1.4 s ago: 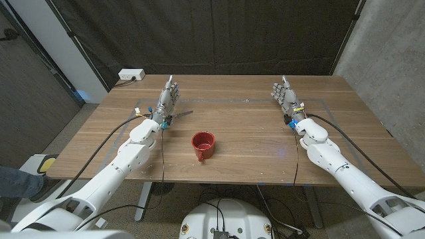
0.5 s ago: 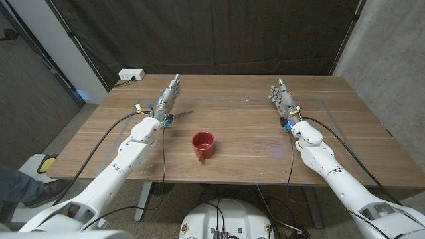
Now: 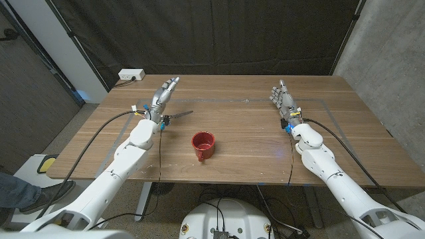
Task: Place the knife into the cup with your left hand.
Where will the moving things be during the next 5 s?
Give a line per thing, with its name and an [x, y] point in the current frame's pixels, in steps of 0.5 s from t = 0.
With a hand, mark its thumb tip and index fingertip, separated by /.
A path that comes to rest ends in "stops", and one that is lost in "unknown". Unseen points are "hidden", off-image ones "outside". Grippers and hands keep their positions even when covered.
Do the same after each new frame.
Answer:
left robot hand: [178, 78]/[173, 79] [173, 84]/[165, 82] [169, 91]/[157, 85] [164, 98]/[149, 88] [162, 100]/[148, 90] [159, 105]/[149, 94] [158, 109]/[151, 98] [158, 110]/[153, 100] [158, 112]/[155, 104] [160, 116]/[157, 108] [162, 118]/[159, 111]
right robot hand: [282, 80]/[274, 88] [279, 80]/[272, 87] [276, 80]/[270, 87] [274, 80]/[268, 87] [273, 81]/[267, 88] [272, 81]/[266, 88] [271, 80]/[265, 87] [271, 80]/[265, 87] [269, 81]/[264, 87] stops

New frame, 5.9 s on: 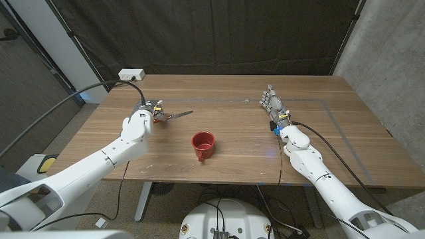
knife with red-brown handle: [173, 116] [173, 116] [173, 115] [174, 114] [175, 114] [176, 113] [179, 110] [184, 104] [193, 98] [202, 97] [212, 99]
left robot hand: [165, 119]/[161, 114] [166, 119]/[163, 115] [167, 118]/[164, 115] [168, 118]/[166, 114] [169, 118]/[167, 114] [170, 117]/[168, 113] [172, 114]/[170, 111] [177, 109]/[176, 105] [185, 105]/[184, 101] [193, 104]/[192, 100] [203, 108]/[201, 103]

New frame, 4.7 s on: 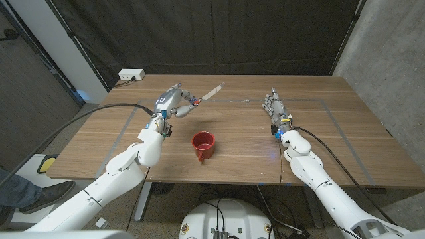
knife with red-brown handle: [206, 97] [216, 100] [222, 106] [222, 113] [220, 117] [220, 120] [220, 123] [218, 125] [216, 128] [215, 128] [213, 126]
left robot hand: [197, 105]/[195, 100] [207, 110]/[205, 106] [212, 117]/[211, 112] [211, 123]/[211, 118] [211, 127]/[210, 122] [211, 131]/[211, 126] [211, 133]/[211, 128] [210, 135]/[209, 130] [208, 137]/[207, 132] [206, 138]/[205, 133] [204, 138]/[203, 133]

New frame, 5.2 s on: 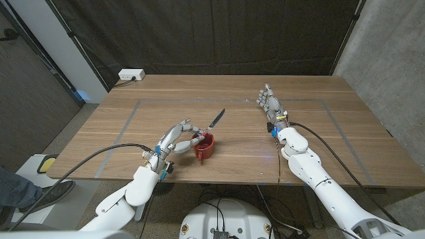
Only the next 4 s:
knife with red-brown handle: [212, 125] [212, 128] [214, 133] stops
left robot hand: [204, 137]/[203, 133] [202, 138]/[201, 133] [200, 138]/[199, 133] [199, 133]/[198, 127] [197, 121]/[196, 114] [196, 110]/[194, 101] [191, 97]/[188, 90] [189, 90]/[185, 85] [190, 88]/[186, 84]
right robot hand: [266, 84]/[261, 91] [266, 84]/[260, 91] [265, 84]/[259, 91] [265, 83]/[259, 91] [268, 83]/[261, 90] [270, 82]/[263, 88] [274, 81]/[266, 87] stops

